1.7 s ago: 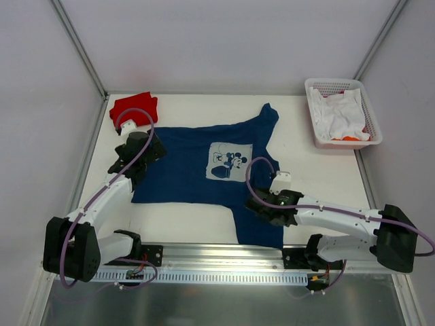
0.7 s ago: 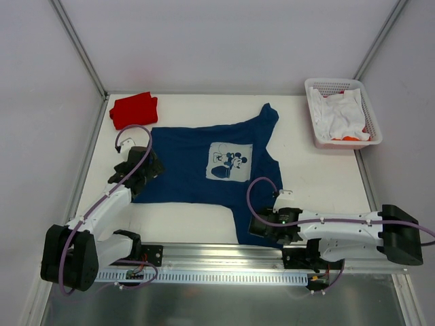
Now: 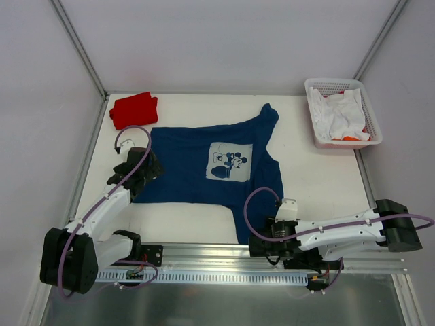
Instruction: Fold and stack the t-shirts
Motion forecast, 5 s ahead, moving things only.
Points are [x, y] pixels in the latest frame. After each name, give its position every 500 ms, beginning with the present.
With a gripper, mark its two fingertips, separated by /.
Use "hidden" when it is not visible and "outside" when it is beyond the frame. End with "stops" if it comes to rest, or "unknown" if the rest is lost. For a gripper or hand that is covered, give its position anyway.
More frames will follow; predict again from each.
robot's left gripper: [136, 179]/[157, 168] [136, 179]/[157, 167] [136, 179]/[157, 167] [132, 190]/[153, 178] [132, 199]/[150, 186] [138, 198]/[145, 192] [134, 206]/[144, 198] [131, 206]/[140, 198] [136, 199]/[137, 198] [136, 197]/[137, 196] [135, 190]/[136, 190]
robot's right gripper: [271, 237]/[287, 239] [268, 241]/[285, 244] [271, 241]/[272, 242] [271, 241]/[272, 242] [272, 241]/[273, 242] [272, 241]/[273, 241] [272, 241]/[273, 241] [272, 241]/[273, 241] [272, 241]/[273, 241] [276, 239]/[276, 239] [281, 228]/[282, 228]

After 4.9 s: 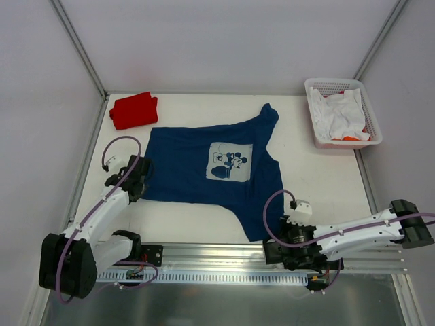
navy blue Mickey t-shirt: [215, 170] [216, 165] [217, 160] [217, 157] [217, 156] [217, 159] [218, 160] [218, 159] [218, 156] stops
robot's left gripper: [136, 192]/[136, 192] [135, 185]/[136, 185] [132, 178]/[133, 177] [130, 174]/[131, 173] [132, 170]/[133, 169] [133, 169]/[134, 169] [136, 168]/[136, 168] stops
robot's right gripper: [280, 233]/[281, 233] [280, 220]/[280, 220] [288, 203]/[288, 203] [298, 192]/[298, 193] [309, 187]/[310, 187] [292, 189]/[292, 189] [290, 181]/[291, 182] [289, 172]/[290, 172] [283, 156]/[283, 156] [290, 149]/[291, 149] [287, 150]/[287, 150]

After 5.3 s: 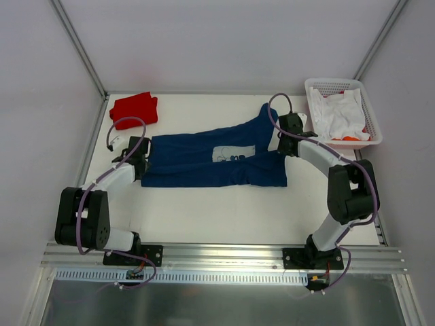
robot's left gripper: [139, 170]/[139, 169] [132, 169]/[149, 155] [135, 162]/[154, 147] [147, 172]/[166, 159] [148, 179]/[167, 166] [147, 181]/[166, 168] [143, 185]/[162, 172] [140, 180]/[159, 166] [139, 151]/[159, 138] [144, 141]/[161, 129] [142, 138]/[156, 125]
robot's right gripper: [286, 151]/[286, 151] [278, 150]/[292, 153] [270, 148]/[283, 150] [256, 163]/[268, 163] [255, 179]/[267, 180] [256, 187]/[269, 189] [266, 189]/[281, 192] [268, 178]/[283, 180] [267, 149]/[283, 151] [262, 150]/[278, 151] [260, 147]/[276, 148]

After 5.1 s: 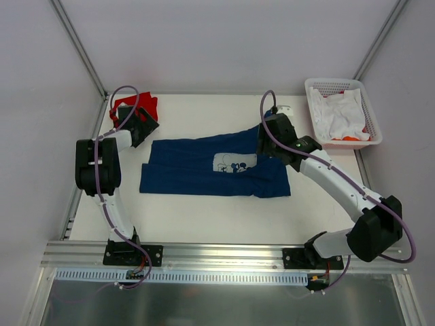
robot's left gripper: [143, 139]/[158, 125] [148, 137]/[161, 123] [149, 137]/[162, 123] [149, 137]/[162, 123] [150, 137]/[163, 123] [150, 137]/[163, 123] [152, 135]/[164, 121] [154, 138]/[167, 124] [145, 149]/[160, 135] [150, 145]/[164, 131] [161, 140]/[162, 140]
robot's right gripper: [260, 147]/[276, 148] [261, 144]/[277, 145] [265, 121]/[279, 123] [267, 116]/[279, 119] [265, 111]/[278, 113] [266, 112]/[271, 113] [268, 117]/[268, 117] stops

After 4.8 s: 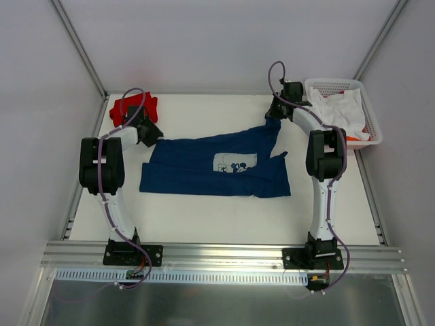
navy blue Mickey t-shirt: [218, 162] [218, 162] [218, 161] [218, 162] [217, 169] [215, 173] [214, 175] stops
robot's left gripper: [157, 141]/[163, 135] [161, 140]/[162, 140] [156, 137]/[157, 136] [150, 141]/[151, 141] [148, 149]/[149, 148] [148, 153]/[149, 153] [145, 158]/[146, 158] [137, 167]/[150, 152] [137, 159]/[150, 145] [153, 151]/[157, 147] [153, 149]/[158, 145]
robot's right gripper: [268, 115]/[268, 115] [269, 115]/[269, 115] [274, 109]/[274, 109] [270, 113]/[270, 113] [269, 131]/[269, 131] [267, 166]/[267, 166] [267, 181]/[267, 181] [264, 188]/[270, 189] [258, 174]/[273, 175] [256, 161]/[271, 161] [255, 161]/[270, 162]

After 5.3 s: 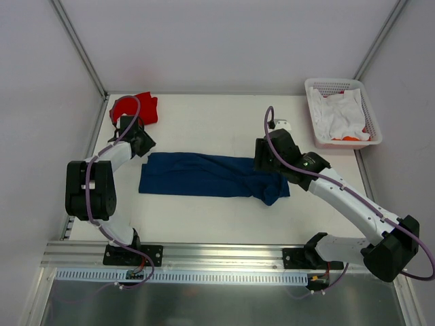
robot's left gripper: [149, 149]/[154, 144] [147, 150]/[152, 146] [149, 153]/[153, 149] [151, 152]/[154, 150] [154, 151]/[154, 150] [149, 144]/[150, 143] [146, 158]/[147, 157] [143, 178]/[143, 177] [136, 183]/[137, 183] [128, 184]/[138, 174] [123, 180]/[140, 163]
robot's right gripper: [255, 162]/[269, 162] [254, 162]/[268, 162] [254, 162]/[268, 162] [254, 162]/[268, 162] [254, 163]/[269, 164] [254, 163]/[269, 164] [254, 163]/[268, 163] [254, 164]/[268, 164] [255, 165]/[269, 165] [256, 166]/[270, 166] [253, 176]/[267, 176]

